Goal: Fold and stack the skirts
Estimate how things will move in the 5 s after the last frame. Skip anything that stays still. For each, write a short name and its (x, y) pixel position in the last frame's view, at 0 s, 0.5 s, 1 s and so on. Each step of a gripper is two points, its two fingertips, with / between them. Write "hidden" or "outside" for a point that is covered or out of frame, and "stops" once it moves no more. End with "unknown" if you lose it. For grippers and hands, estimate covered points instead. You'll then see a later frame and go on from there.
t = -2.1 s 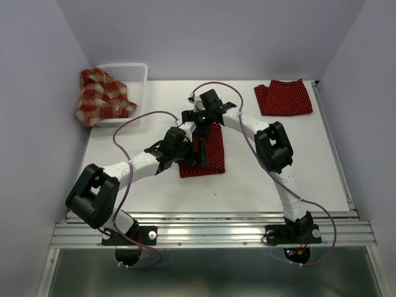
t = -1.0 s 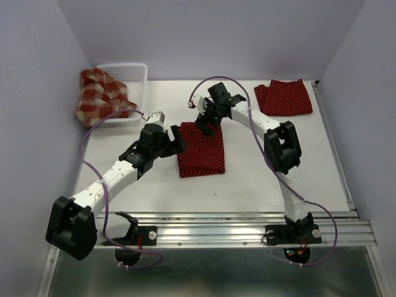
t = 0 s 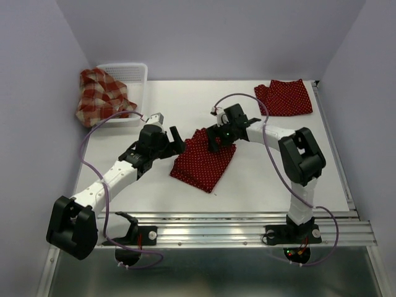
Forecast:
red polka-dot skirt: (203, 160) (205, 168) (205, 171) (205, 171) (204, 171) (206, 169) (218, 152) (239, 123) (252, 107) (260, 95) (271, 88)
robot's left gripper: (167, 149)/(185, 145) (167, 147)/(184, 142) (166, 146)/(184, 142) (165, 146)/(183, 141) (165, 146)/(183, 141) (165, 146)/(182, 141) (161, 146)/(179, 141) (156, 142)/(174, 136) (157, 138)/(175, 132) (158, 133)/(176, 126) (160, 129)/(178, 123)
robot's right gripper: (207, 150)/(221, 143) (216, 168)/(233, 168) (216, 152)/(234, 149) (216, 164)/(233, 157) (215, 166)/(232, 158) (218, 162)/(220, 162) (233, 146)/(234, 146) (253, 112)/(255, 112) (267, 94)/(269, 93) (270, 80)/(272, 80) (280, 78)/(282, 78)

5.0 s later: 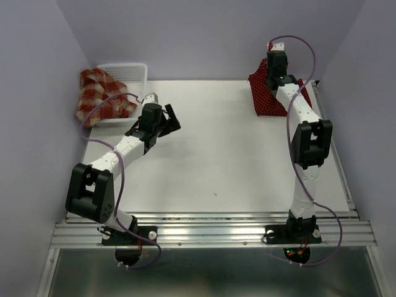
red polka-dot skirt: (272, 88) (278, 90) (281, 93) stops
robot's left gripper: (161, 129)/(178, 123) (163, 122)/(180, 116) (165, 116)/(182, 110) (167, 106)/(184, 101) (165, 107)/(181, 102) (164, 107)/(181, 103) (164, 100)/(180, 96) (163, 103)/(180, 98) (163, 107)/(180, 102) (164, 106)/(181, 101) (165, 103)/(181, 98)
robot's right gripper: (281, 78)/(283, 77) (288, 81)/(290, 81) (294, 90)/(295, 90) (295, 93)/(297, 93) (296, 90)/(298, 90) (297, 88)/(316, 90) (289, 71)/(309, 74) (275, 87)/(292, 90) (278, 83)/(295, 86) (287, 84)/(304, 89) (296, 86)/(313, 92)

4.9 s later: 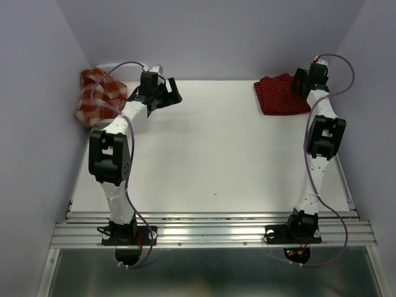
robot's left gripper: (165, 103)/(181, 99) (166, 102)/(182, 97) (167, 103)/(183, 98) (167, 101)/(183, 96) (152, 97)/(170, 91) (95, 92)/(111, 81) (100, 100)/(100, 100) (83, 61)/(83, 61) (73, 88)/(92, 75) (89, 109)/(107, 99) (100, 109)/(100, 109)
robot's right gripper: (295, 86)/(312, 92) (300, 87)/(312, 91) (301, 94)/(310, 97) (305, 90)/(321, 95) (302, 75)/(321, 82) (266, 91)/(285, 95) (272, 96)/(291, 101) (276, 97)/(295, 102) (275, 106)/(295, 111) (273, 108)/(293, 113) (276, 110)/(296, 114)

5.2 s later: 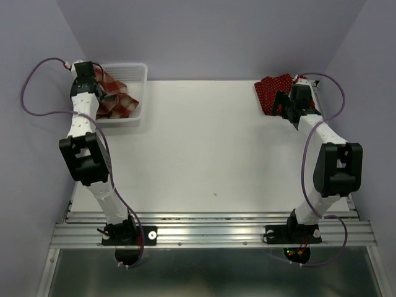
red plaid skirt: (109, 95) (146, 86) (211, 91) (215, 116) (214, 140) (214, 140) (213, 132) (229, 88) (236, 70) (221, 115) (215, 127)
robot's left gripper: (96, 99)/(96, 99) (109, 23)/(109, 23) (172, 27)/(172, 27) (163, 122)/(179, 116) (149, 156)/(167, 148) (152, 164)/(169, 155) (170, 147)/(170, 147) (158, 15)/(158, 15) (168, 52)/(168, 52) (152, 139)/(169, 131) (155, 142)/(173, 135)
robot's right gripper: (276, 110)/(296, 114) (278, 102)/(299, 107) (278, 101)/(298, 107) (271, 115)/(291, 120) (260, 148)/(279, 154) (242, 166)/(258, 169) (253, 138)/(253, 138) (281, 26)/(282, 26) (289, 53)/(291, 53) (263, 142)/(281, 149) (258, 132)/(275, 138)

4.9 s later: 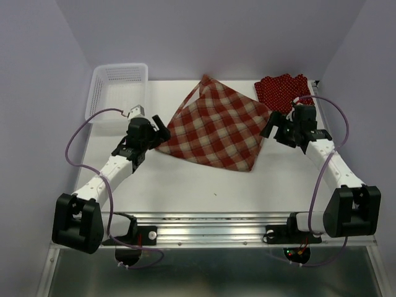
red plaid skirt: (215, 127) (215, 127) (213, 125) (209, 122) (205, 118) (200, 116) (200, 116) (213, 118) (227, 106) (211, 62) (211, 110)
robot's left gripper: (152, 139)/(169, 131) (197, 144)/(215, 147) (247, 159)/(263, 170) (234, 160)/(249, 167) (223, 153)/(223, 153) (215, 142)/(215, 142) (209, 138)/(209, 138) (186, 115)/(186, 115) (171, 85)/(171, 85) (158, 39)/(158, 39) (173, 129)/(173, 129)
robot's right gripper: (260, 133)/(277, 140) (265, 120)/(282, 129) (281, 111)/(297, 122) (279, 112)/(295, 122) (266, 122)/(283, 128) (254, 128)/(271, 129) (254, 123)/(266, 124) (271, 79)/(272, 79) (286, 58)/(287, 58) (265, 31)/(266, 31) (259, 119)/(275, 120)

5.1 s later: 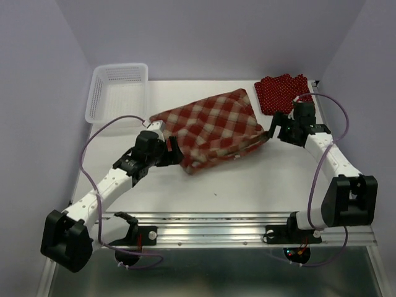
red plaid skirt: (213, 130) (229, 149) (229, 149) (226, 146) (225, 144) (225, 144) (223, 144) (219, 145) (204, 138) (203, 130) (207, 126)
robot's left gripper: (166, 157)/(182, 155) (168, 147)/(188, 145) (176, 143)/(195, 141) (165, 149)/(182, 143) (148, 152)/(166, 143) (149, 159)/(163, 150) (159, 154)/(159, 154) (151, 150)/(151, 150) (141, 127)/(141, 127) (154, 96)/(154, 96) (170, 83)/(170, 83)
robot's right gripper: (268, 134)/(288, 140) (279, 127)/(299, 134) (261, 149)/(279, 157) (261, 138)/(279, 144) (235, 146)/(254, 144) (213, 201)/(229, 186) (223, 204)/(238, 193) (230, 201)/(230, 201) (226, 175)/(226, 175) (242, 145)/(242, 145) (245, 134)/(245, 134)

